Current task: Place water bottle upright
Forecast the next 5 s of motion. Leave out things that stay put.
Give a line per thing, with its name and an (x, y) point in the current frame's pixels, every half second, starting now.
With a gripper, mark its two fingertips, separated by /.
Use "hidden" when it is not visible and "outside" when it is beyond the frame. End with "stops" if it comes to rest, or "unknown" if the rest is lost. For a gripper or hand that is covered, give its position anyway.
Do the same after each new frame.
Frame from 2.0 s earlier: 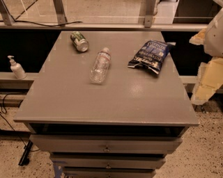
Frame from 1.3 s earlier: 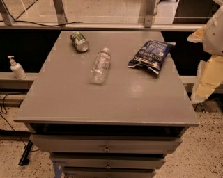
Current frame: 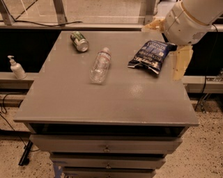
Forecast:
robot gripper with yellow fingers: (142, 30)/(176, 80) (131, 27)/(170, 75) (112, 31)/(155, 71) (89, 39)/(136, 68) (67, 47)/(117, 65) (64, 42)/(112, 57) (68, 38)/(114, 48) (76, 43)/(121, 54) (83, 48)/(127, 60) (88, 54)/(129, 65) (86, 62)/(122, 71)

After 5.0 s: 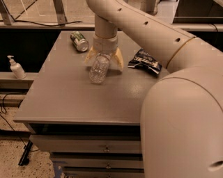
clear plastic water bottle: (101, 66) (97, 66) (93, 62) (92, 58) (96, 57) (100, 56) (95, 49) (93, 44) (91, 40) (88, 37) (84, 36)
robot gripper with yellow fingers: (86, 62)/(122, 71) (86, 65)/(109, 70) (84, 63)/(103, 66) (82, 60)/(102, 63) (86, 60)/(106, 63) (88, 60)/(109, 62) (84, 53)/(104, 53) (81, 48)/(98, 46) (79, 44)/(91, 40) (76, 41)/(86, 35) (74, 43)/(83, 35)

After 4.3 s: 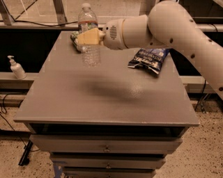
clear plastic water bottle: (89, 37) (85, 36) (82, 36) (79, 36) (77, 38) (78, 40) (82, 43) (88, 51) (93, 57) (95, 59) (98, 61)
robot gripper with yellow fingers: (77, 41)/(87, 35) (75, 43)/(84, 35) (72, 45)/(81, 35) (71, 48)/(78, 36) (71, 51)/(76, 37) (72, 54)/(77, 37) (75, 57)/(80, 40) (83, 65)/(86, 46) (88, 70)/(92, 52) (90, 71)/(94, 54) (92, 72)/(97, 55)

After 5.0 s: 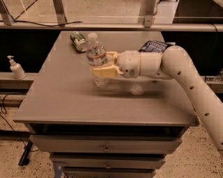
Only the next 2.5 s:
clear plastic water bottle: (98, 61) (101, 62) (103, 63) stops
robot gripper with yellow fingers: (92, 72)/(97, 55) (95, 78)/(101, 52) (98, 84)/(104, 49) (105, 81)/(112, 41) (119, 58)/(127, 23) (134, 36)/(143, 6)

